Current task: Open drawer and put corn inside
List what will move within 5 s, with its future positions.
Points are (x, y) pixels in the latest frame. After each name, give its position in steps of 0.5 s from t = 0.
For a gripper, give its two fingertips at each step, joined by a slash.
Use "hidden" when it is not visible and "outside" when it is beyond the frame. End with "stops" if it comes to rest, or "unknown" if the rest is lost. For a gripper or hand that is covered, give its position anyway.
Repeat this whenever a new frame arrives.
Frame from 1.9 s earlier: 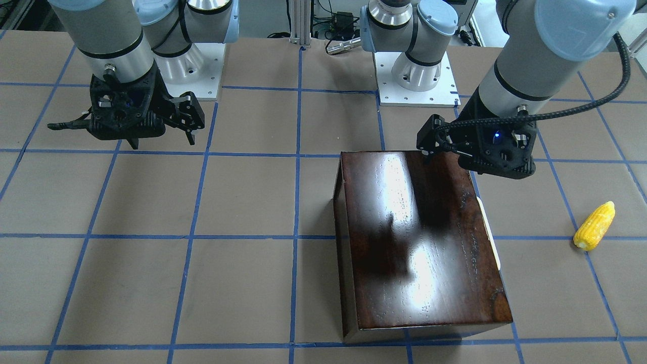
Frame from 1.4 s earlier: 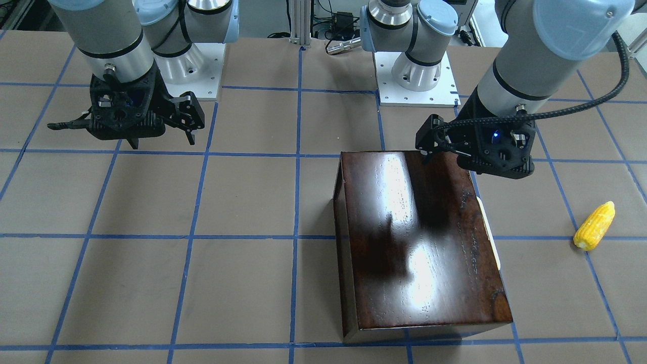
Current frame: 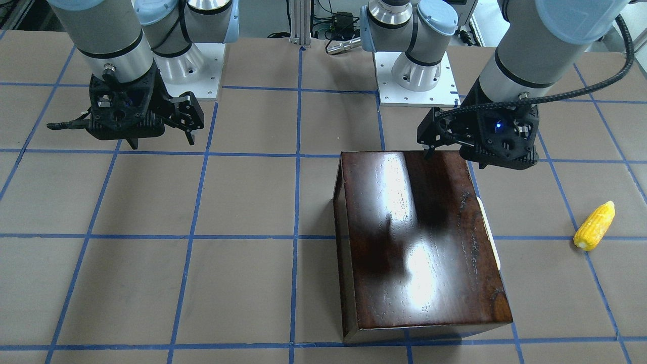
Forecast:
robot's left gripper: (476, 165)/(426, 156) (480, 174)/(430, 166) (523, 182)/(477, 177) (571, 193)/(529, 185) (559, 217)/(522, 206) (542, 234)/(508, 224) (529, 240)/(497, 230) (521, 243)/(490, 232) (514, 243)/(484, 233) stops

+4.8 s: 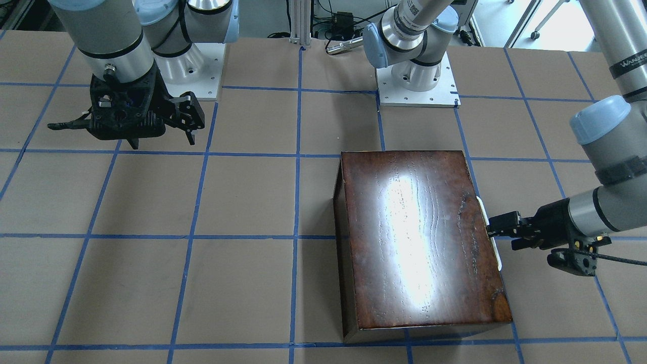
wooden drawer with white handle: (486, 235) (489, 235) (492, 236) (495, 237) (498, 237) (502, 238) (505, 239) (509, 240) (513, 240) (516, 240) (519, 240)
robot's left gripper: (509, 245)/(480, 235) (515, 251)/(484, 240) (520, 255)/(489, 241) (522, 255)/(491, 241) (528, 254)/(497, 241) (537, 257)/(506, 242) (548, 258)/(517, 243) (557, 259)/(525, 243) (565, 257)/(533, 240) (570, 256)/(537, 239) (573, 257)/(540, 240)

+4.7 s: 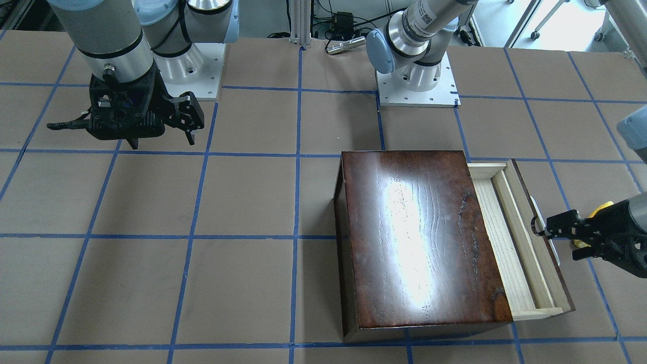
robot's left gripper: (570, 256)/(538, 239) (578, 260)/(544, 242) (583, 260)/(550, 243) (590, 250)/(556, 232) (622, 233)/(587, 217) (632, 224)/(598, 204) (633, 227)/(602, 203) (622, 232)/(594, 207) (615, 237)/(589, 212) (604, 236)/(580, 211) (599, 231)/(580, 212)

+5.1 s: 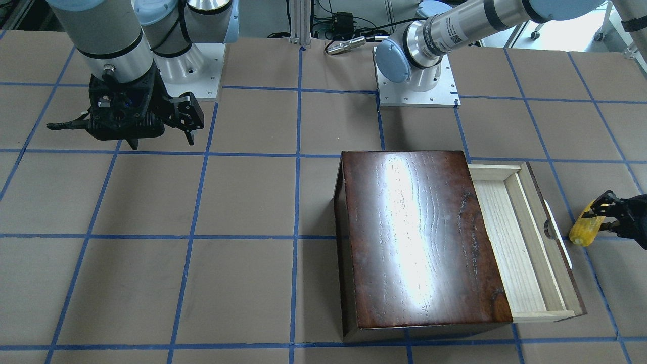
yellow corn cob: (589, 221) (607, 219) (625, 217) (620, 214) (608, 212) (597, 209) (575, 216) (549, 226) (523, 237) (514, 241) (512, 242)
robot's left gripper: (596, 229)/(582, 214) (606, 227)/(595, 217) (632, 224)/(618, 216) (633, 217)/(622, 213) (625, 206)/(614, 204) (583, 215)/(572, 214) (545, 225)/(535, 225) (529, 239)/(519, 239) (518, 244)/(508, 244) (532, 241)/(505, 241) (551, 236)/(512, 235)

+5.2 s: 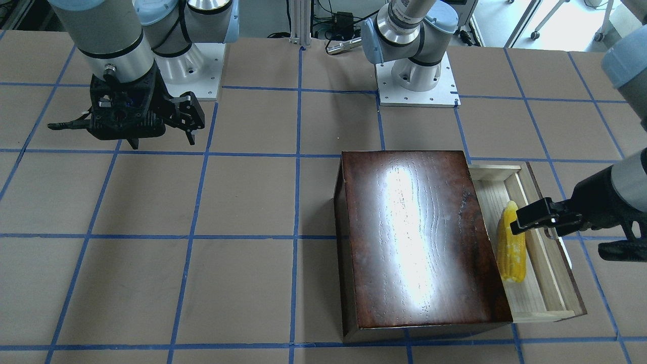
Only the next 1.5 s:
robot's left gripper: (552, 232)/(511, 230) (508, 212)/(463, 212) (468, 186)/(421, 186) (465, 160)/(419, 162)

